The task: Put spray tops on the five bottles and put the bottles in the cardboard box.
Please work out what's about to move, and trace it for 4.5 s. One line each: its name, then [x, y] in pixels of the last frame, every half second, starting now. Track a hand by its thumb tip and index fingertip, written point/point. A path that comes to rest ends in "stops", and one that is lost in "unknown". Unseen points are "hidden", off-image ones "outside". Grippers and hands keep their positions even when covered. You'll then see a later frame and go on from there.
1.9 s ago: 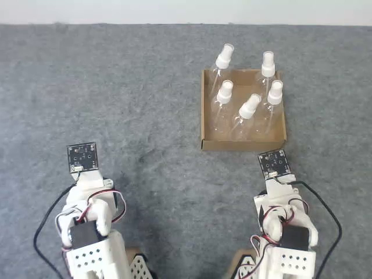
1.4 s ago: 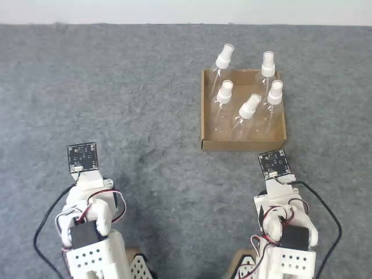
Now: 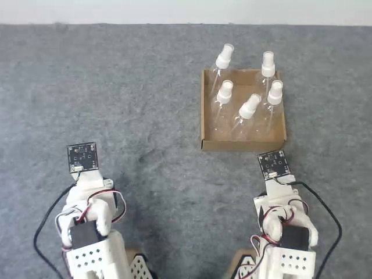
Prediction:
white spray top: [223, 60] [223, 60] [223, 60] hidden hidden hidden [194, 165] [173, 117] [165, 149] [163, 158]
white spray top: [224, 95] [224, 95] [224, 95] [206, 106] [189, 116] [176, 133] [173, 154] [138, 102] hidden [177, 126]
white spray top: [248, 109] [248, 109] hidden hidden hidden hidden [189, 189] hidden hidden [177, 135]
white spray top: [268, 67] [268, 67] [268, 67] hidden hidden hidden [348, 139] hidden [287, 144] [285, 151]
white spray top: [274, 96] [274, 96] [274, 96] hidden hidden hidden [355, 153] hidden [296, 159] [293, 162]
clear plastic bottle: [218, 83] [218, 83] hidden hidden hidden [252, 124] [244, 125] [242, 124] [244, 123] hidden
clear plastic bottle: [220, 117] [220, 117] [220, 117] hidden hidden hidden [221, 161] [217, 157] [209, 156] [202, 154]
clear plastic bottle: [240, 128] [240, 128] hidden hidden hidden [227, 172] [227, 196] [232, 189] [229, 184] [219, 184]
clear plastic bottle: [265, 88] [265, 88] [265, 88] [288, 90] [310, 91] [324, 102] [306, 137] [308, 120] [308, 116] [306, 117]
clear plastic bottle: [268, 118] [268, 118] hidden hidden hidden [337, 128] [318, 166] [315, 158] [317, 162] [321, 164]
hand on the left: outside [371, 160]/[366, 115] [263, 74]/[235, 29] [235, 93]/[208, 59] [208, 111]/[181, 89] [187, 132]/[162, 122] [182, 143]/[166, 146] [154, 91]/[139, 93] [185, 118]/[164, 111] [238, 115]/[221, 97]
hand on the right: outside outside [295, 113]/[272, 48] [321, 107]/[305, 62] [348, 102]/[338, 75] [367, 110]/[360, 96] [354, 160]/[342, 140] outside [299, 169]/[287, 151] [329, 145]/[317, 122]

